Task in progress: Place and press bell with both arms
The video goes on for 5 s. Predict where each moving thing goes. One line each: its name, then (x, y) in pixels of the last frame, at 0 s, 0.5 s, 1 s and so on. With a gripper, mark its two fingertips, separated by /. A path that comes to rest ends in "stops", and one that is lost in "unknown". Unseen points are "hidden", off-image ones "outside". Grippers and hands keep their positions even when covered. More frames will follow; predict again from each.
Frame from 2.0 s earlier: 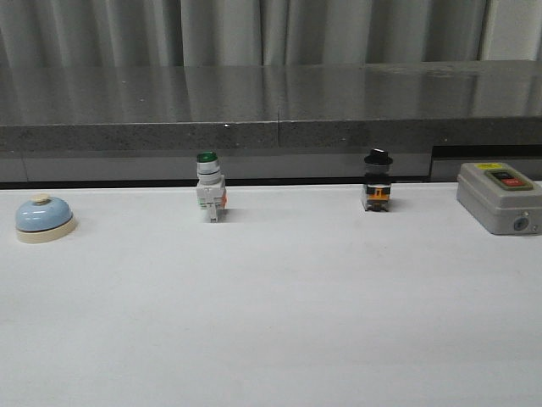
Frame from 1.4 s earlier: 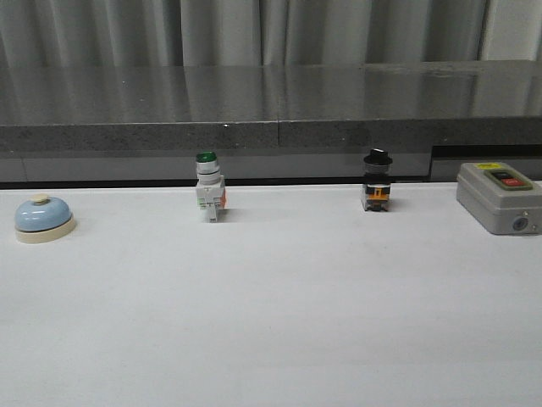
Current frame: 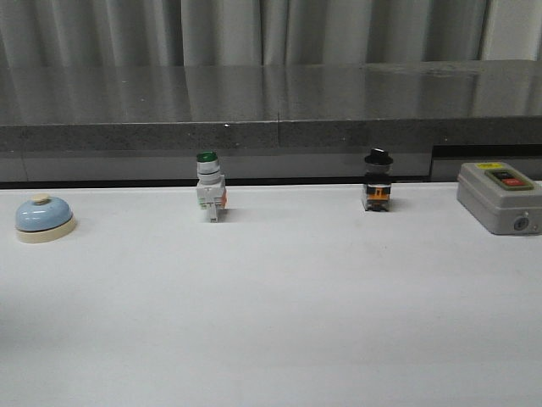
blue bell with cream base: (45, 220) (45, 220) (45, 220) (46, 220) (80, 213) (173, 206) (282, 243) (286, 266) stops
robot's left gripper: outside outside/(32, 153) (23, 198)/(77, 207) (37, 215)/(73, 221) (49, 201)/(83, 206) (169, 199)/(203, 208) (277, 239)/(315, 256) (275, 254)/(321, 277) (289, 188)/(310, 195) (155, 95)/(155, 95) outside

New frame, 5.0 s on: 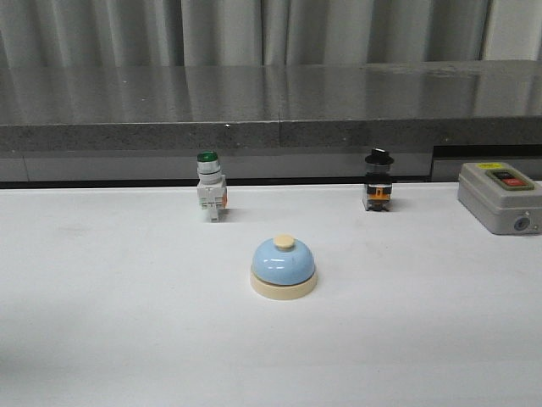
robot's right gripper: outside outside outside outside outside outside outside outside outside (377, 183)/(377, 183) (322, 245)/(322, 245)

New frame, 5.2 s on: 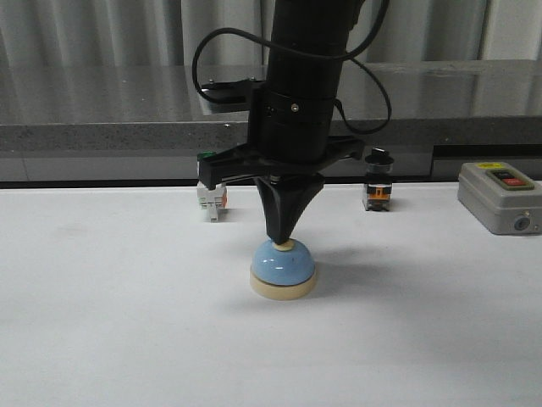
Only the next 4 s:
robot's right gripper: (321, 256)/(321, 256) (371, 185)/(371, 185) outside outside outside outside stops

